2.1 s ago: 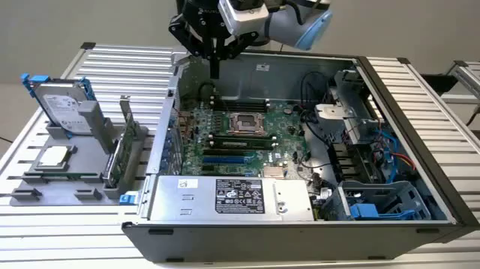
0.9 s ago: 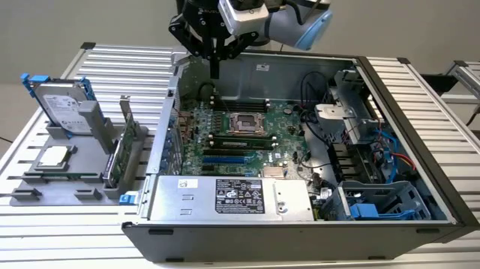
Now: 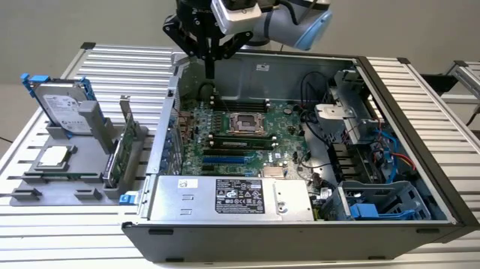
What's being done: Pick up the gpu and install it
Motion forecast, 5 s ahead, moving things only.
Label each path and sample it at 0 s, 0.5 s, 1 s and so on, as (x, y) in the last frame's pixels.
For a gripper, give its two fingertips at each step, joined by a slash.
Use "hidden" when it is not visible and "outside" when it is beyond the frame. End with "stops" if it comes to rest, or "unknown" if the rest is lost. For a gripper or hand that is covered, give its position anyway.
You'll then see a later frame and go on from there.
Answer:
gripper: (211, 77)/(211, 77) (206, 77)/(206, 77) (202, 78)/(202, 78) (198, 78)/(198, 78) (193, 78)/(193, 78) (185, 78)/(185, 78) (176, 79)/(176, 79) (167, 80)/(167, 80) (158, 81)/(158, 81) (150, 81)/(150, 81) (143, 82)/(143, 82)

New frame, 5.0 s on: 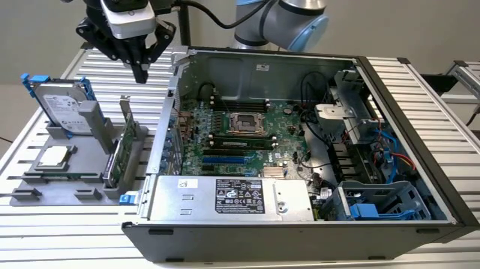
gripper: (143, 82)/(143, 82) (135, 82)/(135, 82) (127, 82)/(127, 82) (119, 82)/(119, 82) (111, 82)/(111, 82) (103, 83)/(103, 83) (97, 83)/(97, 83) (93, 83)/(93, 83) (92, 84)/(92, 84) (91, 87)/(91, 87) (89, 90)/(89, 90)

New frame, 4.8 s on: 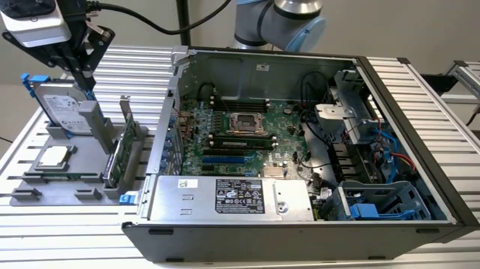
gripper: (90, 89)/(90, 89) (88, 92)/(88, 92) (86, 95)/(86, 95) (85, 98)/(85, 98) (83, 102)/(83, 102) (82, 105)/(82, 105) (80, 109)/(80, 109) (80, 109)/(80, 109) (80, 110)/(80, 110) (80, 110)/(80, 110) (107, 105)/(44, 101)

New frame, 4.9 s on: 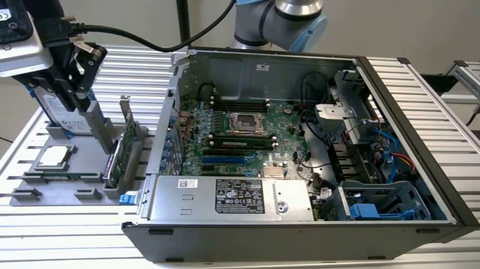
gripper: (107, 105)/(44, 101) (107, 105)/(44, 101) (107, 105)/(44, 102) (107, 105)/(44, 102) (107, 106)/(44, 102) (109, 108)/(46, 105) (110, 110)/(48, 107) (111, 112)/(50, 109) (113, 114)/(53, 111) stops

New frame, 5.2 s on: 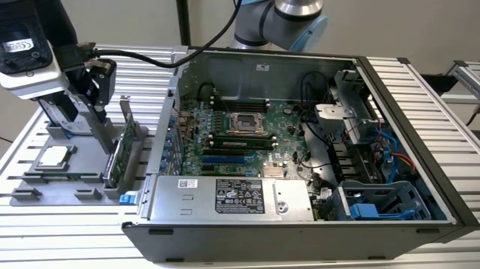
gripper: (114, 116)/(55, 113) (115, 119)/(56, 116) (117, 121)/(59, 118) (118, 123)/(61, 121) (120, 124)/(63, 122) (121, 126)/(66, 123) (123, 128)/(68, 125) (125, 130)/(70, 127) (126, 132)/(73, 129) (128, 134)/(76, 132) (130, 136)/(79, 134)

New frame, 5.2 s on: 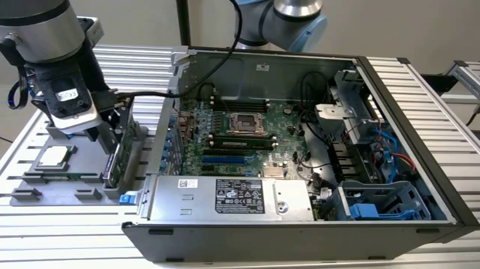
gripper: (131, 137)/(80, 135) (132, 139)/(82, 137) (133, 141)/(84, 139) (134, 143)/(85, 141) (135, 145)/(86, 144) (136, 147)/(88, 146) (136, 149)/(89, 149) (137, 149)/(91, 148) (139, 147)/(93, 147) stops

